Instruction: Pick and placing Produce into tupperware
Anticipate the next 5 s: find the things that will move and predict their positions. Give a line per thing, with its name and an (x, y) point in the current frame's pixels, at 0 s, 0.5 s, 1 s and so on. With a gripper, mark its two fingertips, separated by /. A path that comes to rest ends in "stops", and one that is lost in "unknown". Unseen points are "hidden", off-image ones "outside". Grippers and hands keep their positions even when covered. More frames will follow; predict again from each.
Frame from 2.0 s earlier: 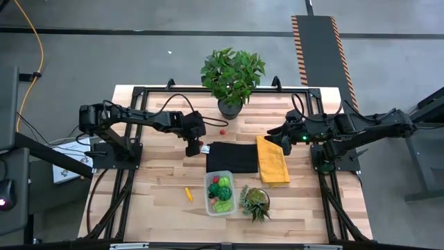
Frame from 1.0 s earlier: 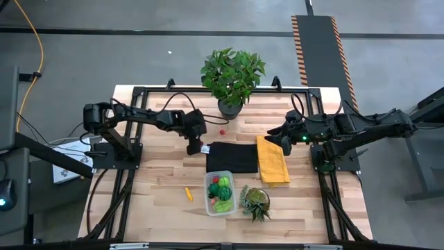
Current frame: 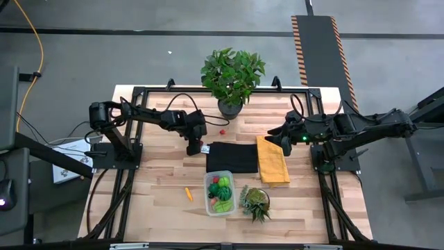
robot's left gripper: (200, 140)/(201, 146) (200, 142)/(200, 144) (201, 143)/(201, 145) (204, 147)/(204, 149) (210, 163)/(209, 165) (215, 169)/(215, 172) (214, 174)/(214, 177) (213, 177)/(213, 179) (217, 185)/(218, 188) stops
robot's right gripper: (265, 138)/(267, 133) (265, 138)/(268, 133) (265, 138)/(268, 133) (266, 138)/(268, 133) (266, 140)/(268, 134) (266, 144)/(267, 137) (267, 147)/(267, 140) (266, 146)/(267, 140) (266, 144)/(267, 138) (265, 142)/(267, 136) (265, 140)/(267, 134)

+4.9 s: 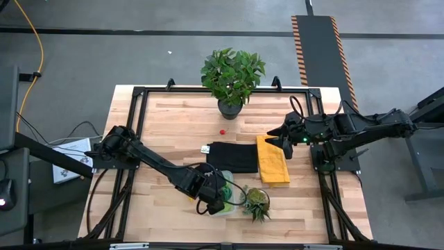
robot's left gripper: (217, 187)/(218, 190) (217, 186)/(219, 192) (210, 182)/(211, 185) (193, 161)/(193, 161) (160, 147)/(160, 147) (148, 164)/(148, 164) (161, 181)/(160, 181) (177, 180)/(177, 180) (184, 181)/(180, 186) (185, 184)/(182, 189) (188, 186)/(183, 193)
robot's right gripper: (265, 140)/(267, 134) (265, 140)/(267, 134) (265, 140)/(267, 134) (262, 137)/(263, 131) (256, 128)/(257, 127) (251, 124)/(251, 124) (245, 130)/(245, 130) (243, 132)/(243, 132) (243, 135)/(243, 135) stops

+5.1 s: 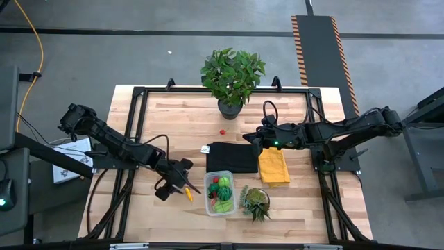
yellow toy corn: (189, 194) (189, 194) (189, 194) (189, 194) (189, 194) (188, 194) (189, 197) (191, 201) (195, 203) (205, 198) (213, 186)
robot's left gripper: (189, 186)/(183, 193) (189, 188)/(184, 193) (188, 189)/(183, 194) (188, 189)/(184, 194) (188, 189)/(184, 193) (186, 192)/(185, 192) (183, 194)/(182, 195) (187, 198)/(187, 198) (191, 199)/(191, 199) (198, 196)/(197, 196) (208, 185)/(208, 185)
robot's right gripper: (243, 136)/(243, 136) (243, 136)/(243, 136) (243, 136)/(243, 136) (243, 137)/(243, 136) (243, 137)/(243, 136) (243, 137)/(243, 136) (243, 137)/(243, 136) (243, 137)/(243, 137) (243, 139)/(243, 139) (242, 144)/(242, 144) (242, 148)/(242, 148)

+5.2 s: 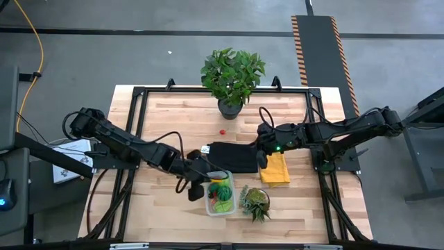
robot's left gripper: (210, 180)/(210, 181) (213, 184)/(213, 184) (212, 185)/(212, 185) (214, 184)/(214, 187) (214, 182)/(214, 184) (204, 152)/(204, 153) (204, 136)/(204, 136) (194, 130)/(194, 130) (190, 129)/(190, 130) (196, 134)/(196, 134) (204, 135)/(204, 135)
robot's right gripper: (242, 149)/(242, 149) (242, 150)/(242, 150) (242, 150)/(242, 150) (242, 150)/(242, 150) (242, 150)/(242, 150) (242, 150)/(242, 149) (243, 150)/(243, 149) (243, 145)/(243, 145) (243, 143)/(243, 143) (243, 138)/(243, 138) (243, 138)/(243, 138)

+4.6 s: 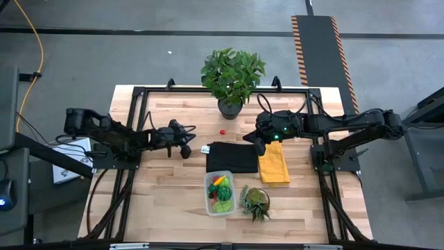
robot's left gripper: (196, 136)/(196, 136) (207, 135)/(207, 136) (215, 133)/(217, 138) (214, 127)/(218, 134) (215, 128)/(218, 135) (215, 128)/(218, 133) (217, 129)/(219, 135) (221, 130)/(223, 136) stops

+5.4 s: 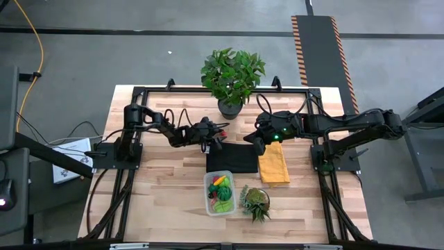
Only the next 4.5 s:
bright red toy cherry: (224, 134) (223, 135) (223, 135) (223, 135) (223, 135) (223, 135) (226, 136) (226, 136) (223, 142) (217, 146)
robot's left gripper: (224, 131)/(226, 137) (224, 133)/(226, 136) (224, 133)/(226, 136) (224, 133)/(226, 136) (224, 133)/(226, 136) (224, 133)/(226, 137) (227, 134)/(228, 138) (227, 134)/(228, 138) (226, 141)/(226, 145) (220, 145)/(220, 150)

